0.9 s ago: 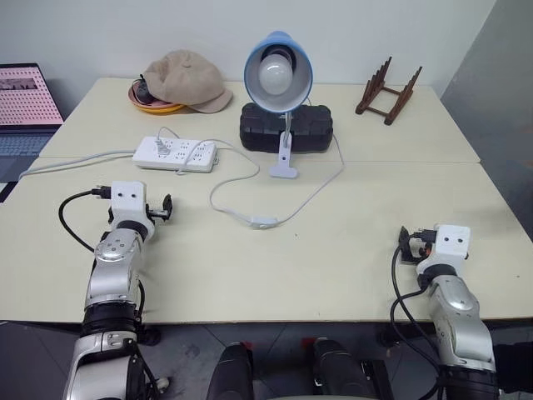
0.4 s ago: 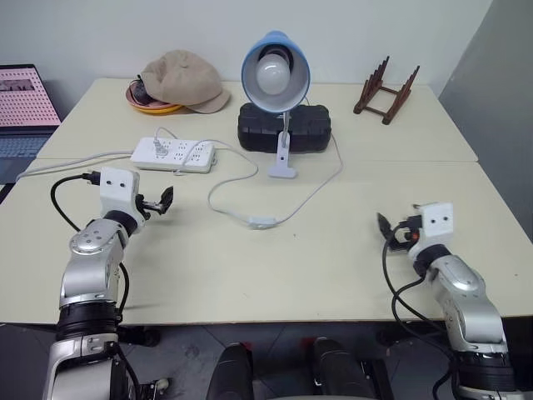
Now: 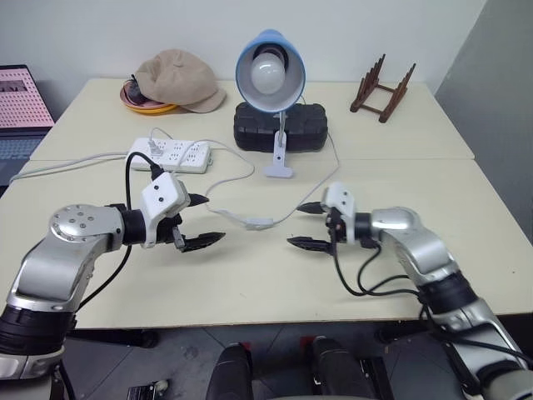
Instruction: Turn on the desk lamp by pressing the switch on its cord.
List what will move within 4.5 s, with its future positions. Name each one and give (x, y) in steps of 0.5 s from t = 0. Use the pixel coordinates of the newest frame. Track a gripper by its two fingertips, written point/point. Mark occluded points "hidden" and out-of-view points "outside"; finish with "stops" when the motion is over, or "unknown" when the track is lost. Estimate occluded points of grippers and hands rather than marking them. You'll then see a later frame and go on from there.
white inline cord switch: (261, 223) (261, 223) (259, 217) (267, 222) (276, 226) (280, 229) (282, 231) (283, 232) (286, 226) (302, 215)
left gripper: (226, 234)/(209, 200) (223, 238)/(208, 202) (222, 243)/(207, 208) (249, 241)/(236, 210) (276, 239)/(266, 213) (285, 239)/(276, 216) (282, 237)/(275, 221) (282, 237)/(276, 226) (276, 239)/(268, 221) (256, 241)/(241, 210)
right gripper: (286, 239)/(296, 208) (261, 238)/(266, 207) (264, 227)/(267, 217) (272, 234)/(277, 223) (281, 242)/(286, 229) (285, 247)/(291, 233) (287, 249)/(293, 235) (287, 250)/(294, 235) (290, 243)/(297, 229) (306, 226)/(311, 216)

